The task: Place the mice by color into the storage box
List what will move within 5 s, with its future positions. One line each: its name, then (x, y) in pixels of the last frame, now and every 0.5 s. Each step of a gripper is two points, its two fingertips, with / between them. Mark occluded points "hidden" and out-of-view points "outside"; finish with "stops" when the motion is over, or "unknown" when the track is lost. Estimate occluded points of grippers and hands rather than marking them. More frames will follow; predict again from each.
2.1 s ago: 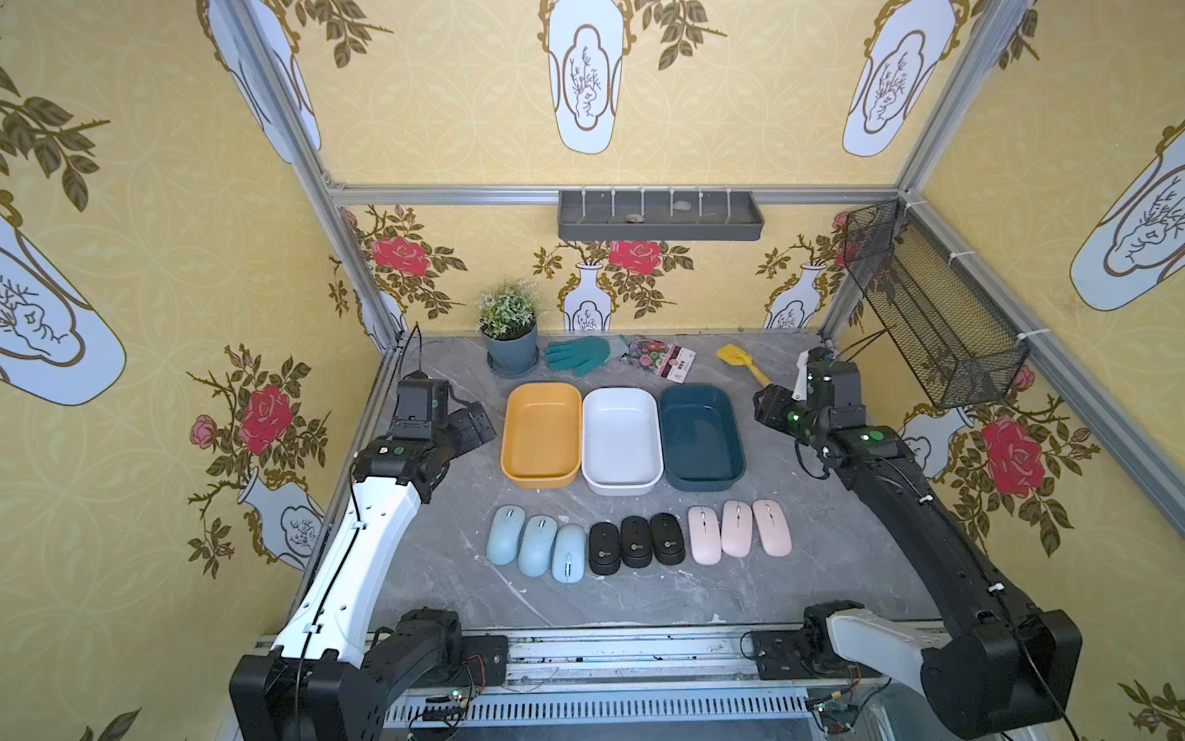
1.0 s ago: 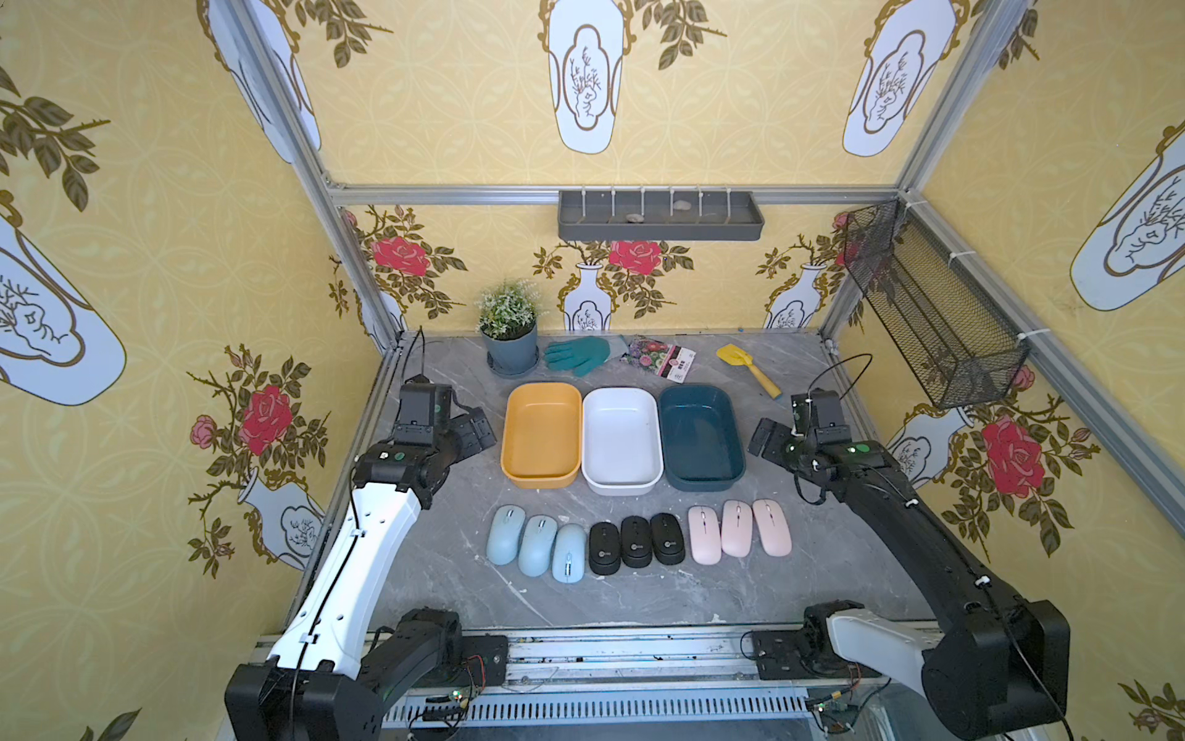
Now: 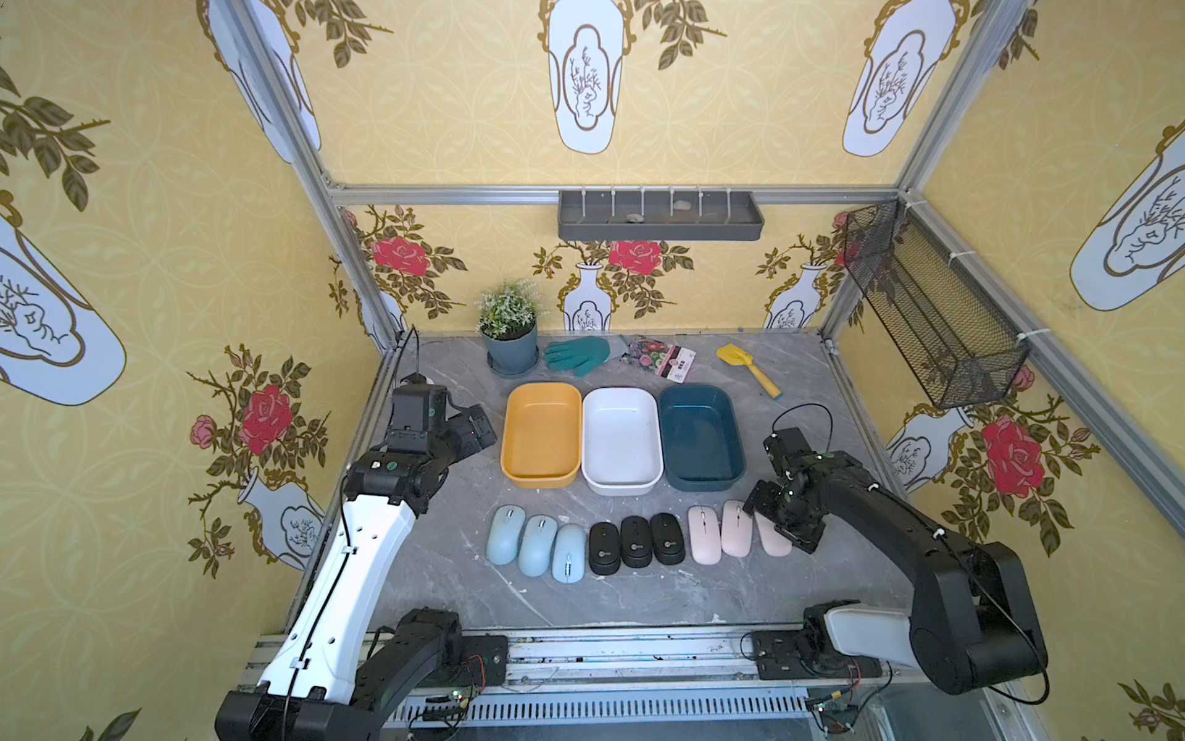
pink mouse: (772, 528) (772, 530) (774, 530) (768, 528) (771, 515) (763, 468) (728, 421) (702, 417) stops
robot's left gripper: (438, 443)/(486, 420) (440, 440)/(488, 417) (441, 440)/(489, 417) (440, 439)/(488, 416) (440, 440)/(487, 417) (441, 442)/(488, 418) (459, 446)/(505, 426) (481, 469)/(528, 456) (490, 471)/(537, 460) (487, 469)/(535, 458) (483, 461)/(532, 450)
robot's right gripper: (752, 515)/(793, 542) (754, 515)/(792, 542) (756, 512)/(793, 537) (761, 516)/(783, 531) (763, 504)/(787, 520) (762, 445)/(786, 461) (707, 398)/(729, 408) (690, 404)/(712, 411) (685, 415)/(708, 422) (680, 399)/(714, 407) (692, 437)/(729, 444)

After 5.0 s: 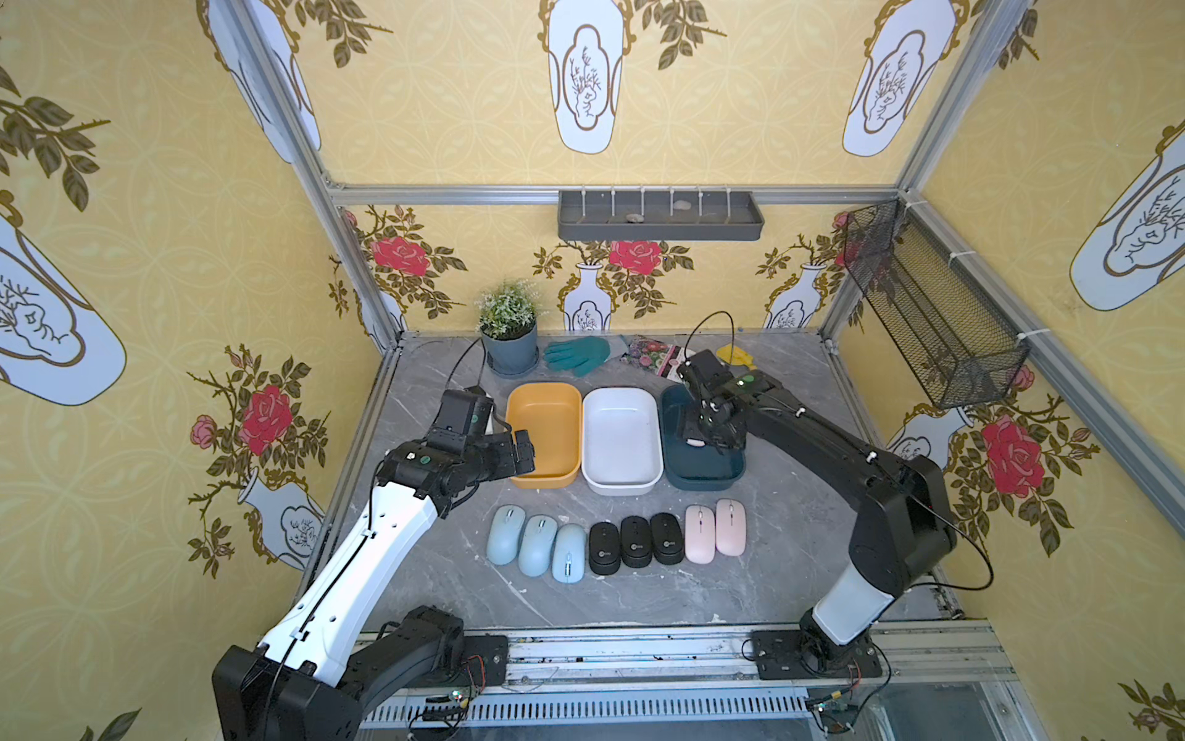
pink mouse: (731, 528) (731, 528) (732, 528) (737, 532) (737, 527) (734, 479) (723, 440) (704, 445) (694, 452) (693, 456) hidden
robot's right gripper: (687, 430)/(724, 436) (715, 504)/(751, 517) (716, 517)/(751, 531) (722, 525)/(757, 540) (723, 526)/(750, 538) (720, 465)/(748, 476) (704, 426)/(729, 434) (690, 439)/(714, 444) (681, 444)/(705, 448) (675, 418)/(712, 421) (684, 483)/(721, 488)

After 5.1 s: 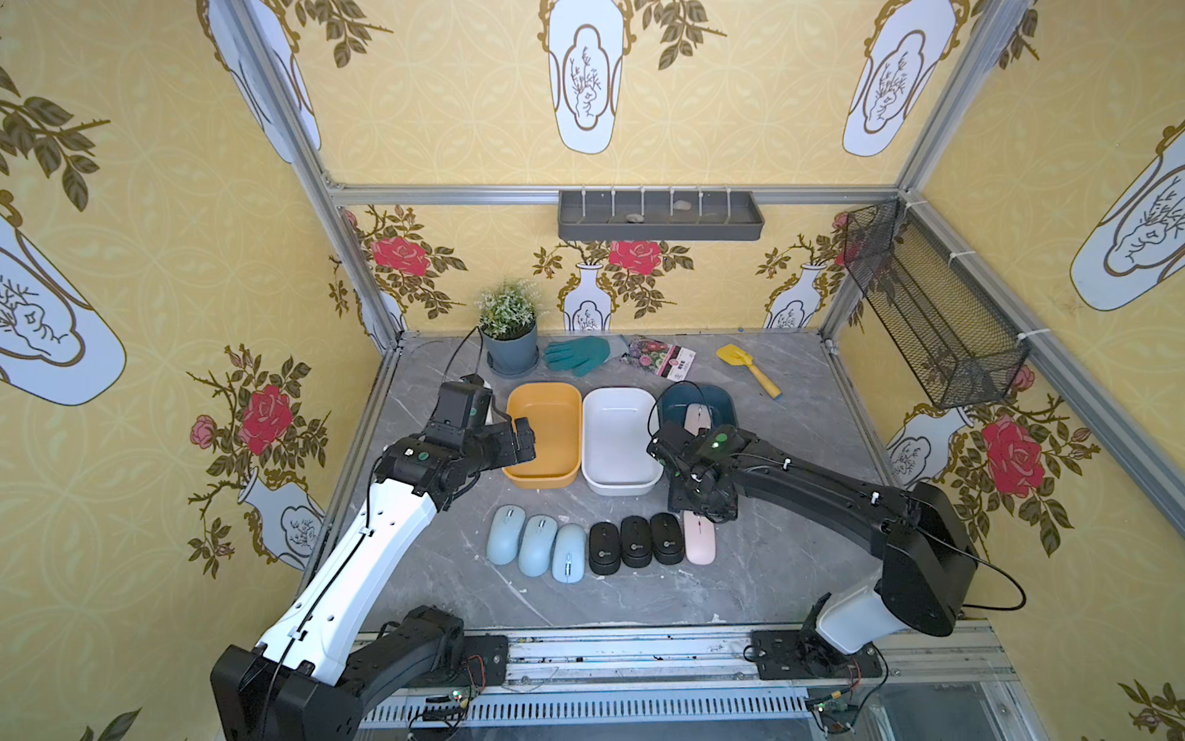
pink mouse: (700, 535) (700, 535) (700, 535) (698, 536) (697, 536) (701, 522) (705, 492) (709, 462) (713, 449) stops
robot's right gripper: (682, 502)/(718, 507) (685, 523)/(718, 531) (686, 524)/(717, 533) (683, 529)/(714, 537) (687, 528)/(713, 535) (686, 509)/(714, 516) (706, 441)/(733, 448) (697, 429)/(721, 434) (693, 436)/(722, 441) (690, 403)/(722, 408) (666, 433)/(701, 435)

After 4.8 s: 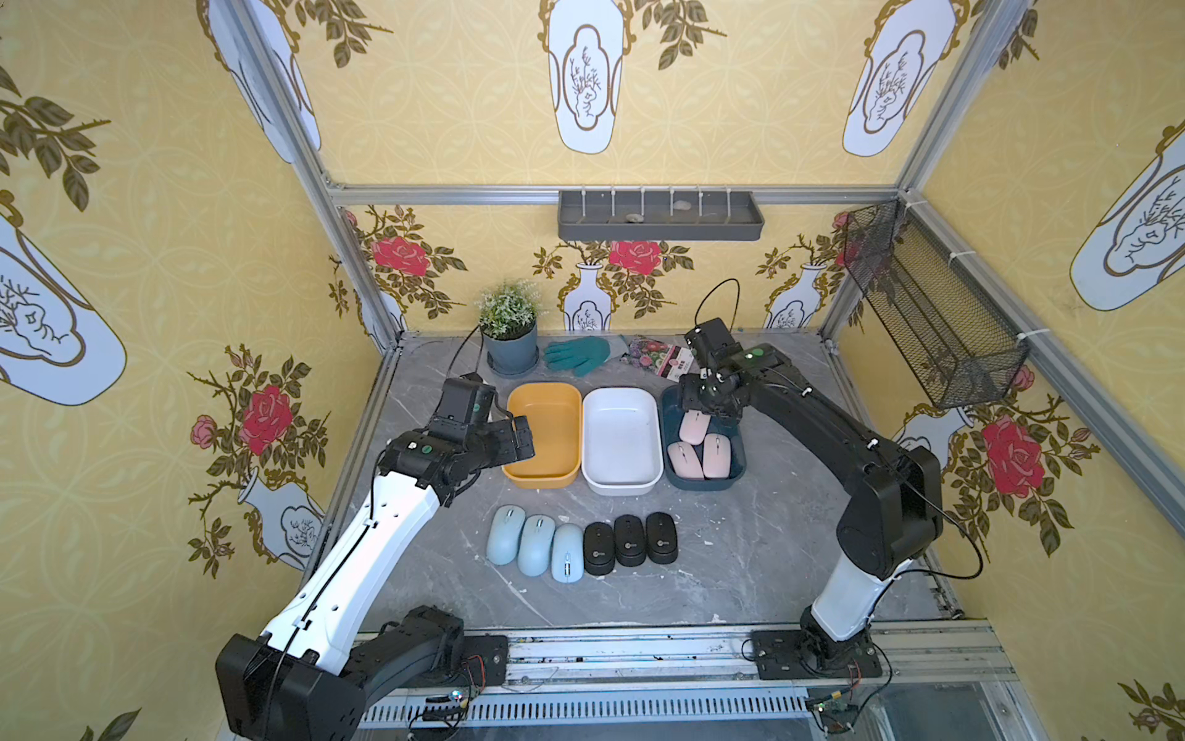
black mouse: (661, 537) (661, 537) (661, 538) (663, 539) (664, 541) (656, 510) (645, 472) (634, 434) (628, 432) stops
robot's right gripper: (683, 401)/(717, 405) (655, 490)/(689, 490) (645, 525)/(678, 527) (648, 534)/(680, 536) (650, 537)/(679, 539) (639, 511)/(669, 513) (637, 428)/(665, 430) (619, 416)/(645, 416) (613, 429)/(637, 429) (606, 424)/(637, 423) (601, 399)/(633, 395)

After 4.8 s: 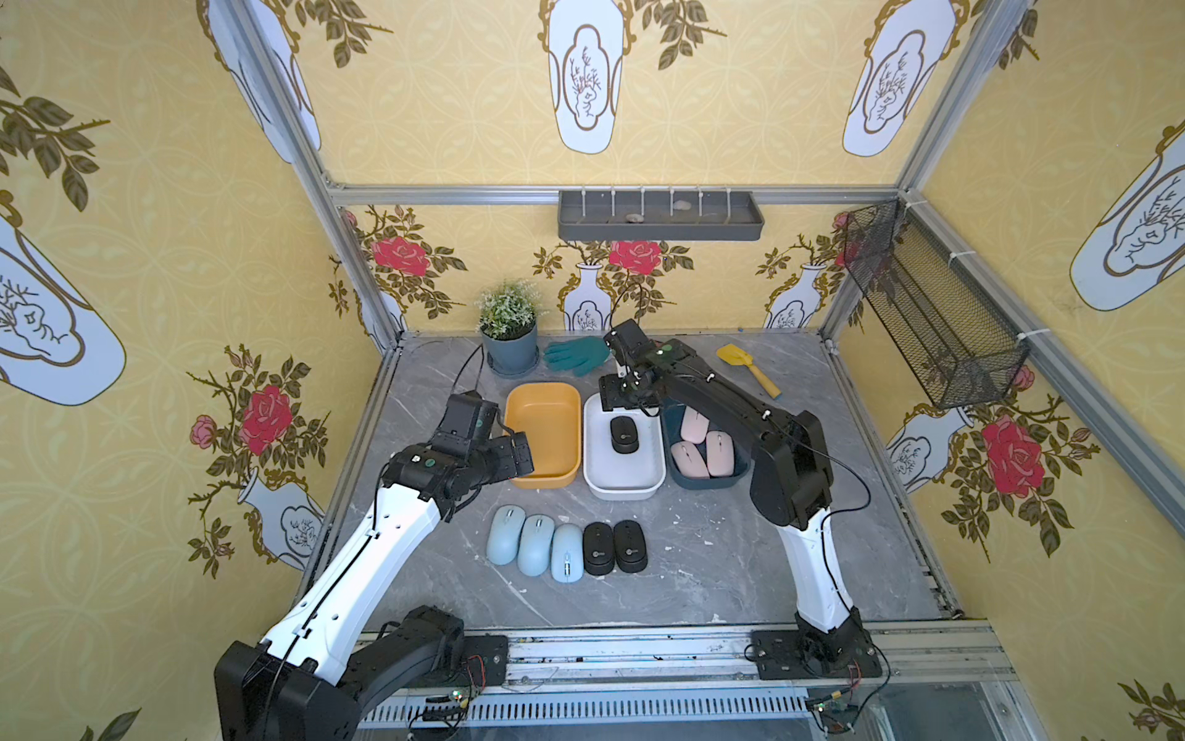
black mouse: (629, 546) (629, 546) (629, 546) (631, 547) (635, 548) (636, 532) (640, 474) (634, 437) (621, 442) (613, 445) (608, 451)
robot's right gripper: (603, 403)/(634, 400) (605, 444)/(638, 437) (607, 534)/(640, 529) (619, 549)/(650, 547) (621, 552)/(650, 550) (624, 537)/(653, 536) (619, 466)/(648, 465) (624, 435)/(649, 433) (608, 442)/(632, 440) (601, 443)/(627, 441) (598, 429)/(628, 425)

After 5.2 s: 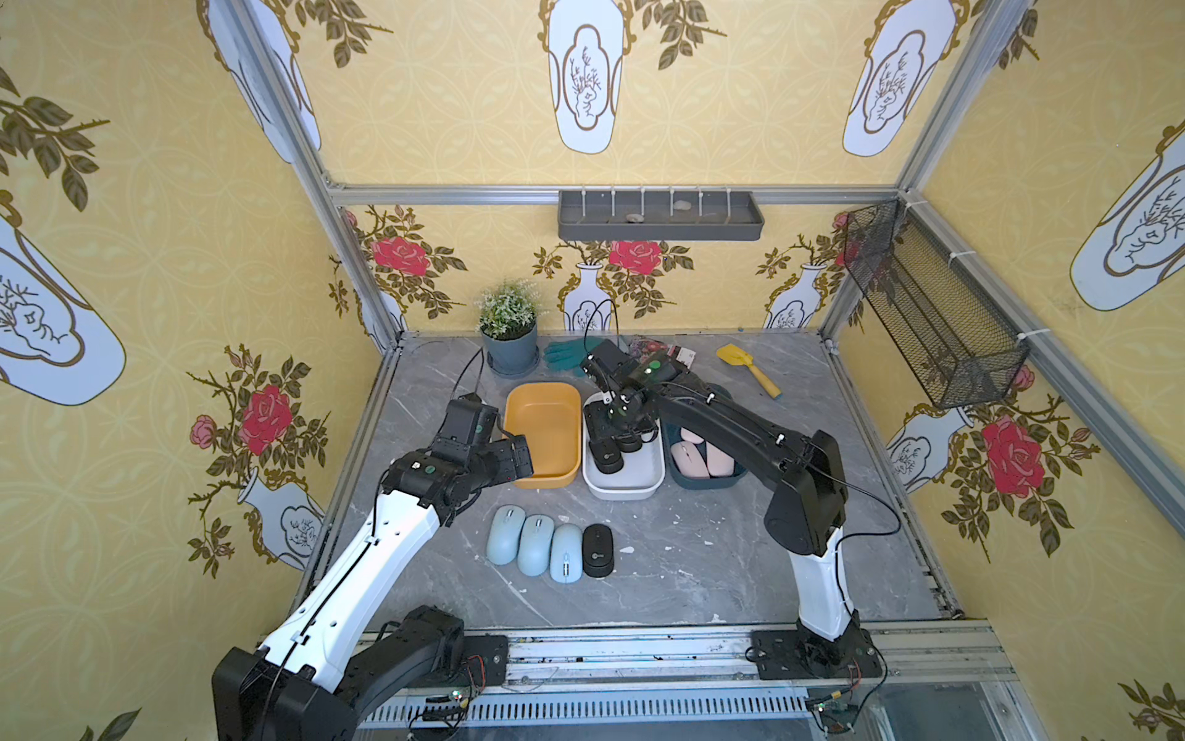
black mouse: (598, 550) (598, 550) (598, 550) (598, 550) (602, 552) (612, 519) (636, 468) (642, 439) (641, 428) stops
robot's left gripper: (480, 466)/(528, 454) (475, 476)/(524, 462) (475, 479)/(523, 464) (475, 477)/(523, 462) (475, 478)/(523, 463) (475, 478)/(523, 463) (477, 478)/(525, 463) (480, 475)/(528, 461) (480, 474)/(528, 460) (473, 505)/(522, 488) (483, 548)/(528, 532)
robot's right gripper: (592, 432)/(625, 426) (581, 526)/(618, 521) (576, 548)/(612, 544) (583, 553)/(618, 549) (587, 553)/(615, 550) (589, 540)/(618, 536) (627, 459)/(654, 457) (629, 436)/(653, 435) (618, 417)/(651, 416) (624, 406)/(658, 404) (614, 433)/(651, 430)

